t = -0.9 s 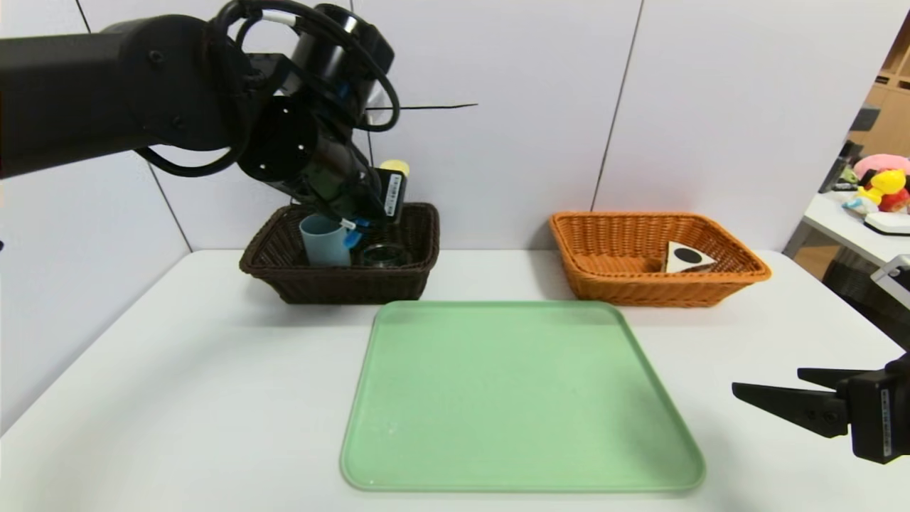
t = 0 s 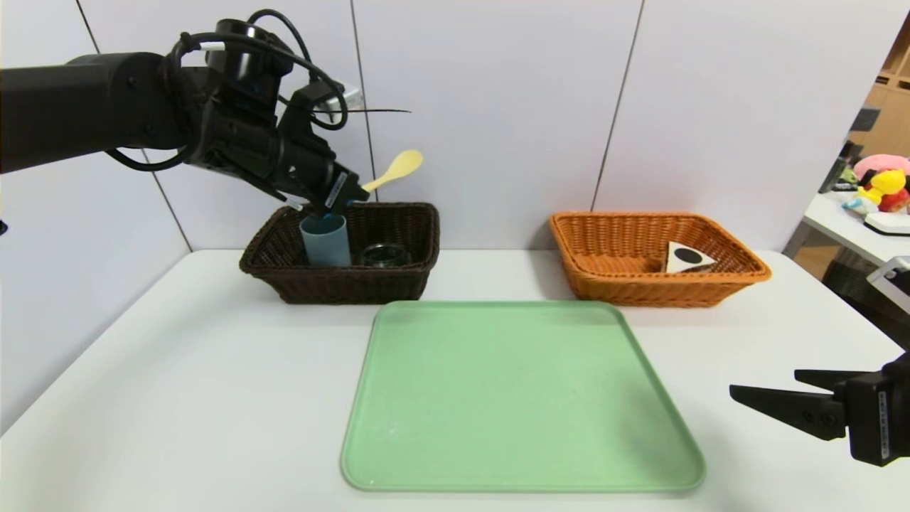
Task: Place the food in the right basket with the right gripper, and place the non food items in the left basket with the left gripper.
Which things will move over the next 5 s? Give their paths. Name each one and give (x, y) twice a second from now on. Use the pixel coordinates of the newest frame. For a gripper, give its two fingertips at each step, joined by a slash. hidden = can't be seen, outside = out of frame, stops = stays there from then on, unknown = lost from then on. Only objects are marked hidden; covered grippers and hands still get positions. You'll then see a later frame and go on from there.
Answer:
yellow spoon with blue handle: (377, 182) (378, 201) (379, 220) (378, 237) (373, 247) stops
robot's left gripper: (362, 193)/(365, 195) (365, 215)/(367, 218) (366, 230)/(368, 233) (354, 230)/(367, 246) (334, 206)/(364, 230) (265, 191)/(319, 206) (105, 256)/(196, 269) outside/(50, 385) outside outside outside
robot's right gripper: (736, 378)/(796, 363) (736, 381)/(796, 365) (737, 380)/(797, 364) (737, 381)/(797, 365) (739, 373)/(800, 358) (774, 355)/(834, 337) (861, 400)/outside outside outside outside outside

